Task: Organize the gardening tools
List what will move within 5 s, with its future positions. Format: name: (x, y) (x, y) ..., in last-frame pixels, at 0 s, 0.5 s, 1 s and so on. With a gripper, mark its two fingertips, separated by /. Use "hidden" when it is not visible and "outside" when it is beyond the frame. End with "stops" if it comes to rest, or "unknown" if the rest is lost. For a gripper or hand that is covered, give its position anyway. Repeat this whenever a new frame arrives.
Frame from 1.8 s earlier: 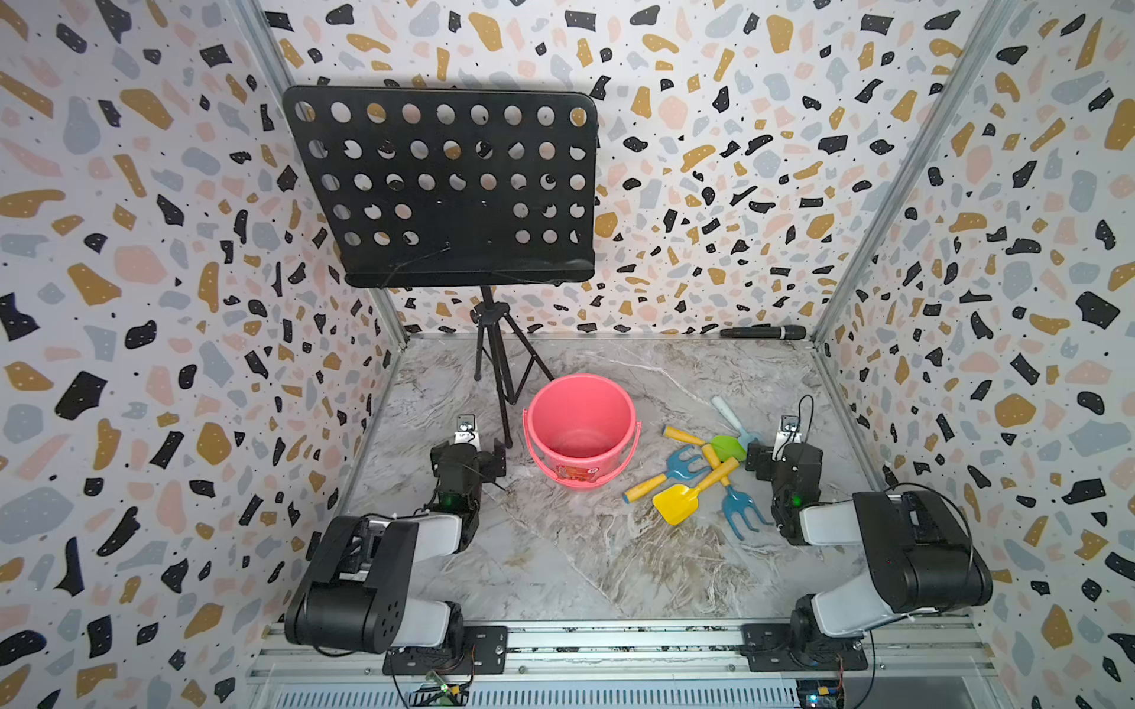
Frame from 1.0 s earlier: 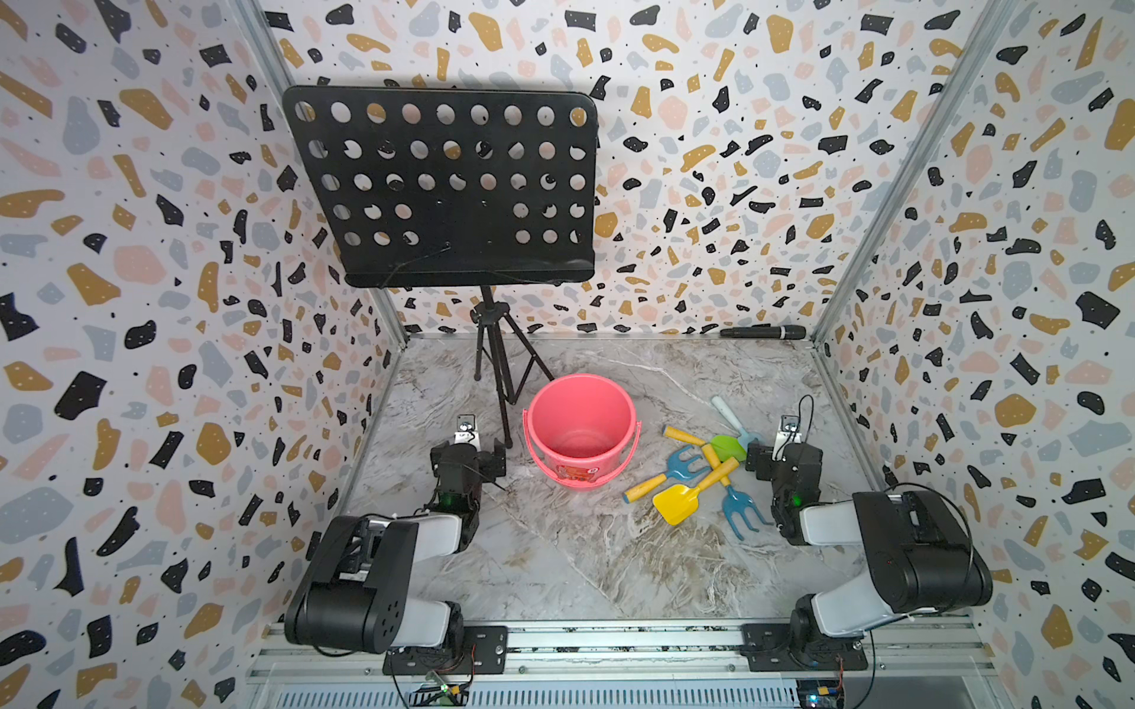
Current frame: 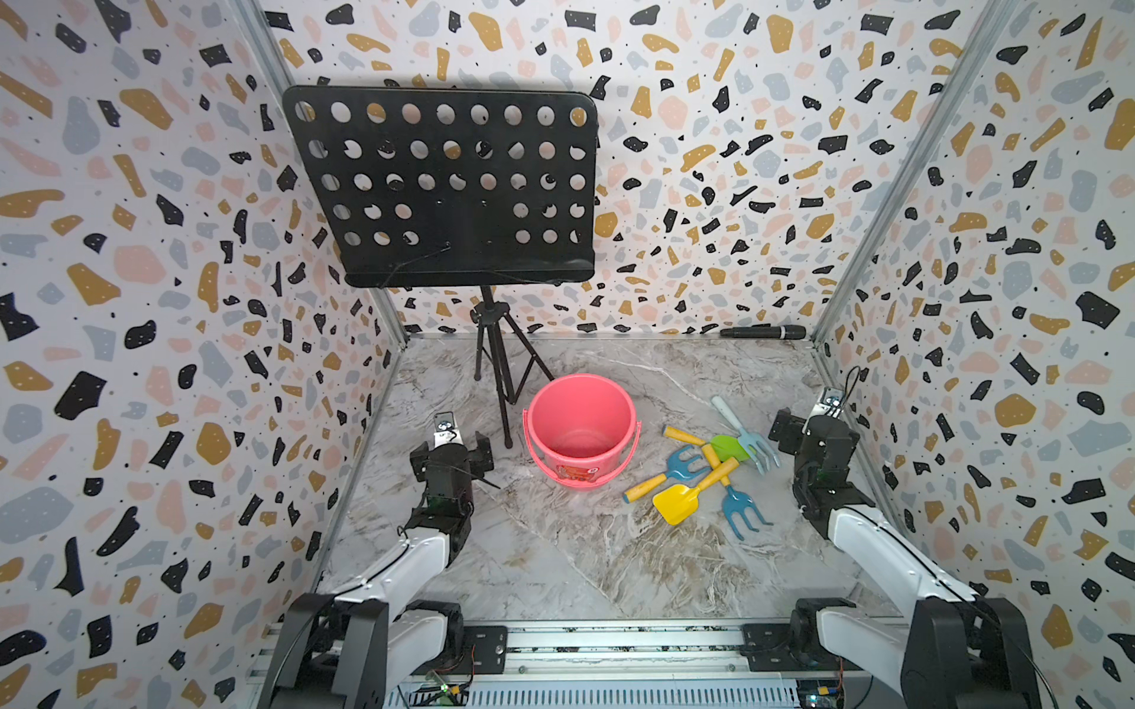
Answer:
yellow toy shovel: (692, 495) (692, 495) (692, 495) (692, 495) (692, 493) (697, 494) (706, 496) (708, 495) (699, 488) (680, 481) (657, 481)
robot's left gripper: (427, 444)/(476, 435) (418, 448)/(467, 431) (422, 454)/(468, 433) (424, 457)/(470, 435) (426, 457)/(472, 436) (425, 455)/(471, 433) (424, 456)/(471, 433) (425, 448)/(471, 426) (458, 423)/(502, 407) (541, 431)/(572, 421) (586, 442)/(618, 439)
robot's right gripper: (788, 410)/(837, 426) (762, 434)/(809, 448) (745, 478)/(779, 489) (709, 490)/(740, 500) (698, 483)/(727, 495) (704, 476)/(723, 483) (706, 477)/(721, 482) (707, 477)/(716, 479) (685, 454)/(694, 452) (660, 459)/(667, 454) (630, 460)/(636, 452)

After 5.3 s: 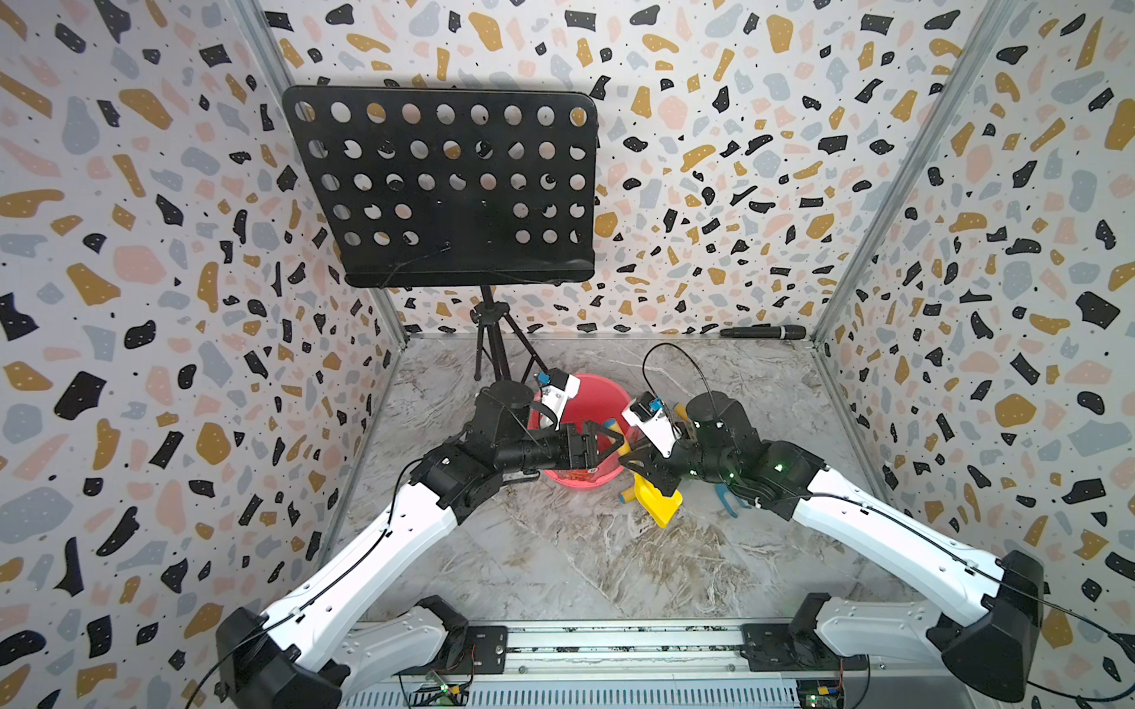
yellow toy shovel: (645, 482) (638, 484) (644, 482) (626, 471) (599, 434) (598, 418) (598, 408) (615, 400) (624, 401) (602, 412) (594, 417)
robot's left gripper: (596, 443)/(623, 441) (606, 434)/(621, 433) (605, 434)/(613, 433) (582, 431)/(589, 430) (541, 418)/(547, 417) (533, 409)/(537, 408) (531, 407)/(534, 404) (504, 426)/(520, 416) (465, 447)/(493, 426) (462, 454)/(494, 431) (461, 455)/(493, 433)
robot's right gripper: (620, 461)/(625, 453) (613, 462)/(618, 454) (615, 460)/(621, 452) (626, 456)/(651, 433) (644, 447)/(674, 444) (616, 432)/(634, 432) (615, 409)/(615, 409) (642, 393)/(644, 393) (641, 396)/(644, 394) (609, 397)/(611, 395) (599, 416)/(601, 414)

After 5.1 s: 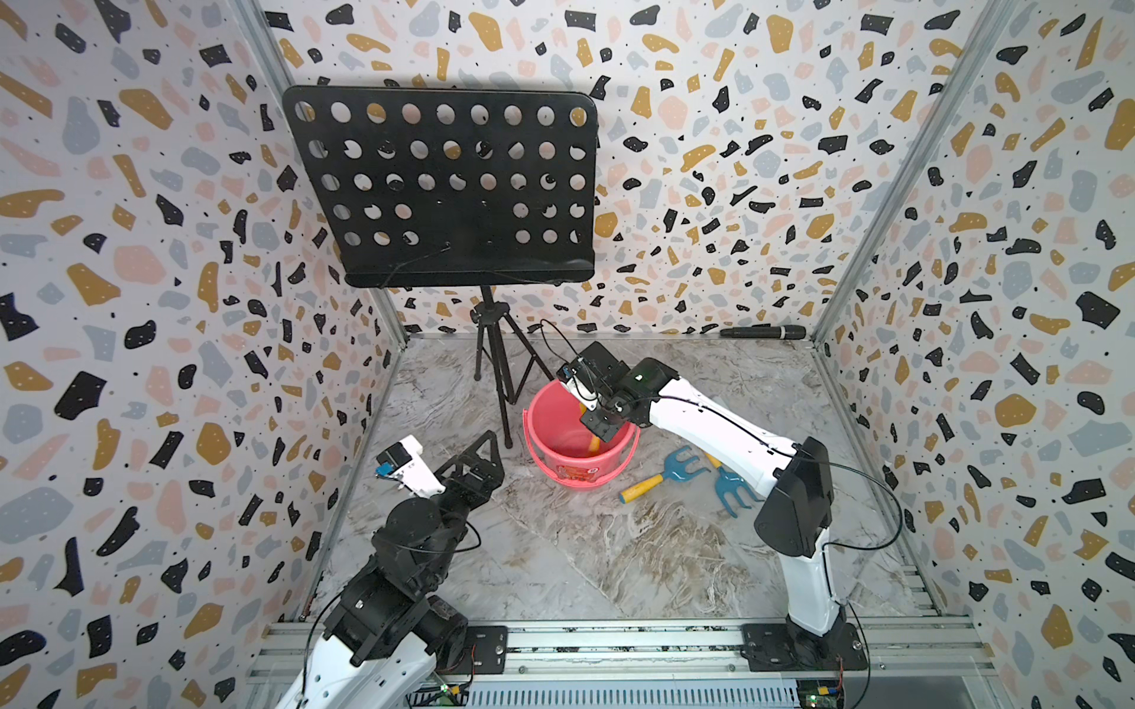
blue rake with yellow handle: (665, 475) (665, 475) (665, 475) (665, 475) (665, 475) (665, 475) (665, 475) (665, 475) (666, 477) (675, 492) (685, 508)
robot's right gripper: (599, 417)/(600, 415) (596, 420)/(601, 414) (588, 428)/(606, 407) (583, 413)/(613, 383) (622, 388)/(668, 361) (682, 416)/(732, 406) (681, 449)/(728, 448) (665, 455)/(709, 460) (660, 465)/(703, 470) (671, 486)/(714, 487) (678, 501)/(715, 499)

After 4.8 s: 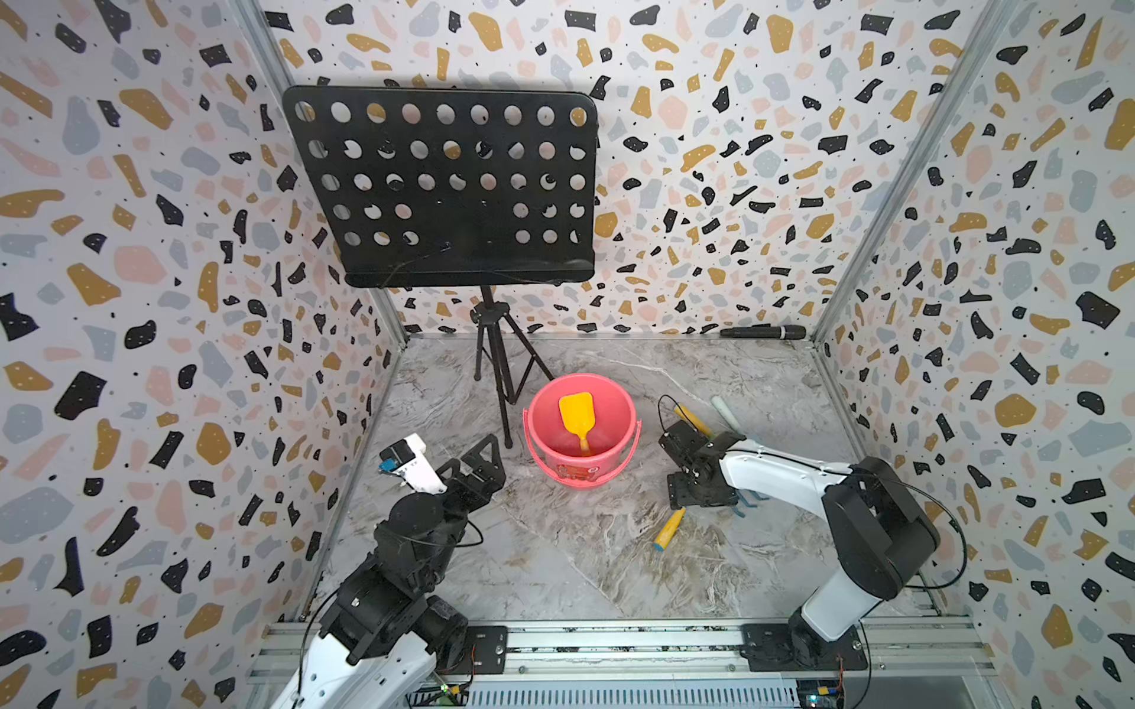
blue rake with yellow handle: (685, 507) (685, 509) (686, 521) (686, 521) (688, 502) (693, 466) (677, 445) (653, 438) (643, 432) (635, 431) (624, 420)
robot's left gripper: (458, 459)/(495, 437) (459, 459)/(496, 437) (461, 459)/(499, 437) (465, 457)/(503, 435) (469, 449)/(510, 429) (508, 435)/(550, 424) (568, 437)/(604, 433) (597, 435)/(632, 438) (608, 419)/(637, 426) (621, 408)/(638, 413) (622, 405)/(624, 406)
robot's right gripper: (679, 500)/(717, 497) (666, 504)/(705, 502) (677, 536)/(707, 535) (684, 535)/(693, 534) (687, 525)/(696, 525) (693, 492)/(702, 491) (677, 472)/(685, 468) (652, 467)/(659, 462) (643, 460)/(650, 455) (635, 462)/(642, 457) (631, 456)/(638, 451)

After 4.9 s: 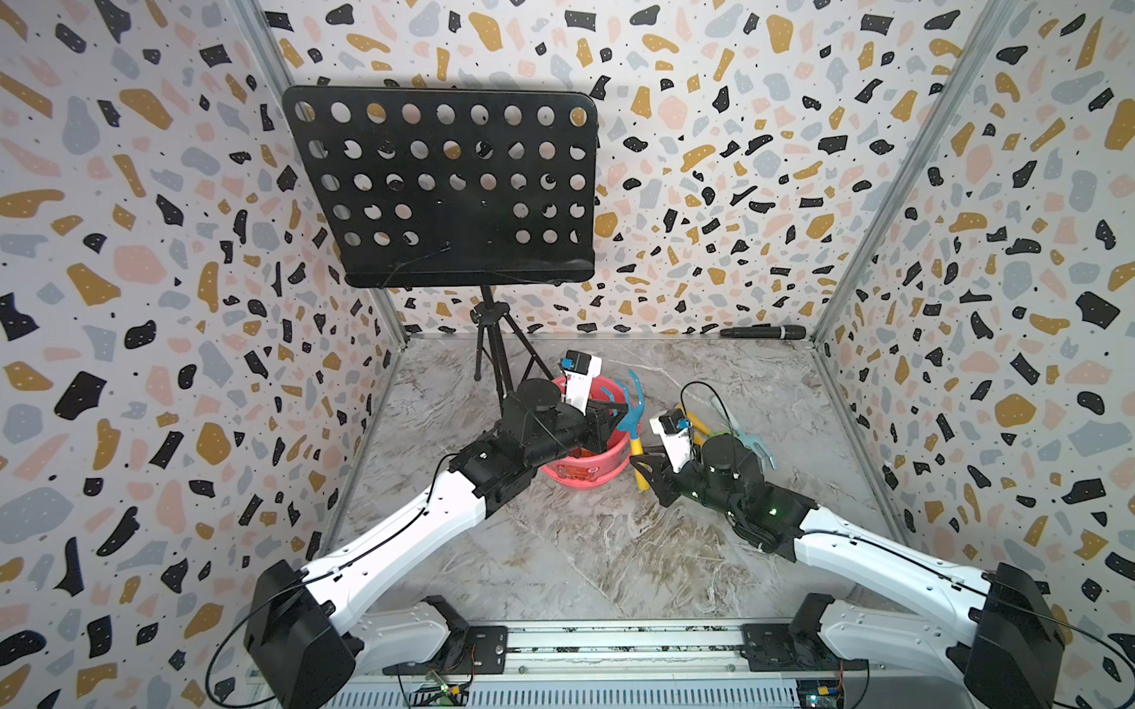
blue rake with yellow handle: (631, 427) (605, 399) (567, 369) (562, 372) (562, 399) (568, 417) (591, 425) stops
blue rake with yellow handle: hidden hidden (722, 473) (722, 473) (722, 473) (724, 474) (725, 475) (725, 475) (724, 476) (714, 493) (706, 503)
robot's left gripper: (625, 407)/(626, 408) (604, 392)/(605, 393) (562, 366)/(564, 366) (561, 366)/(563, 367) (562, 393)/(564, 394) (566, 407)/(571, 408) (549, 402)/(585, 410) (530, 391)/(582, 398) (521, 400)/(572, 404) (515, 401)/(566, 403) (512, 403)/(562, 404)
robot's right gripper: (631, 459)/(638, 453) (624, 457)/(656, 436) (658, 446)/(703, 437) (682, 449)/(732, 447) (691, 441)/(740, 443) (683, 435)/(728, 440) (686, 437)/(723, 443) (685, 440)/(719, 445) (683, 449)/(712, 454) (661, 461)/(685, 465) (656, 487)/(686, 492)

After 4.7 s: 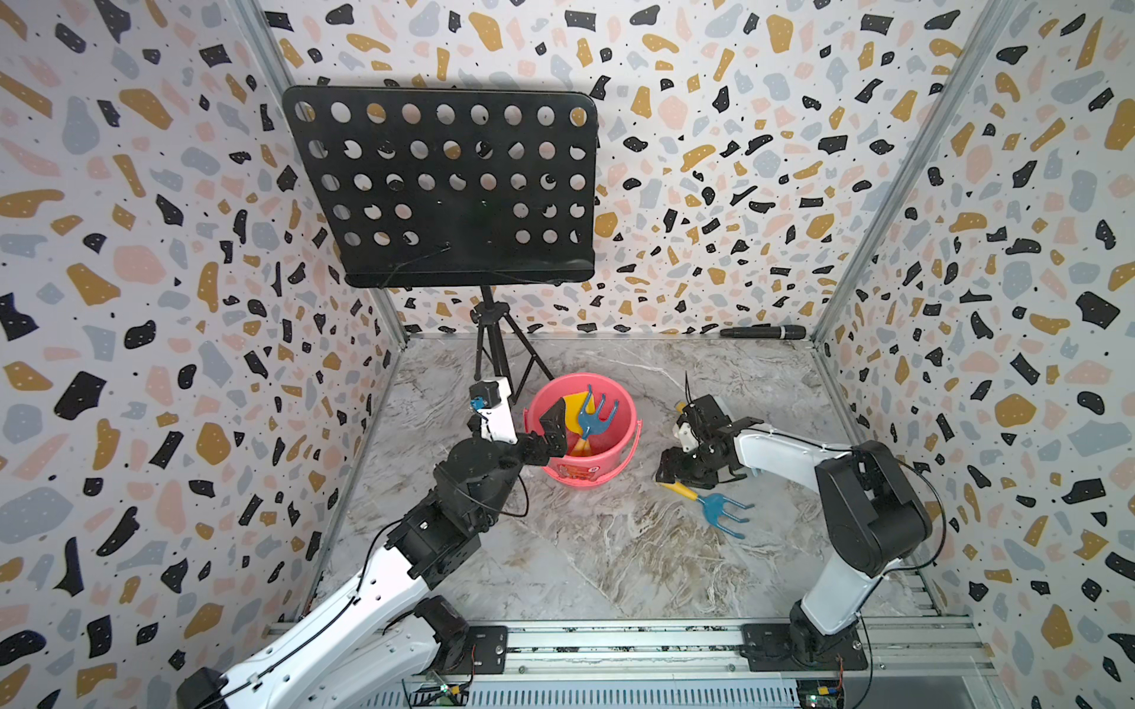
blue rake with yellow handle: (708, 503) (706, 503) (704, 503) (702, 505) (706, 523) (701, 526) (702, 526) (694, 511) (684, 491) (671, 463) (646, 458)
robot's left gripper: (511, 400)/(562, 401) (512, 405)/(562, 406) (510, 406)/(561, 406) (507, 408)/(558, 408) (508, 409)/(558, 409) (509, 410)/(560, 410) (510, 410)/(561, 410) (512, 411)/(562, 411) (529, 405)/(579, 407) (579, 420)/(623, 430) (606, 433)/(641, 441)
robot's right gripper: (656, 478)/(682, 483) (656, 496)/(687, 501) (646, 476)/(683, 483) (636, 489)/(659, 492) (660, 539)/(688, 538) (697, 543)/(737, 541) (685, 543)/(723, 543) (697, 542)/(706, 541) (682, 518)/(691, 517) (670, 490)/(678, 488) (642, 487)/(650, 483)

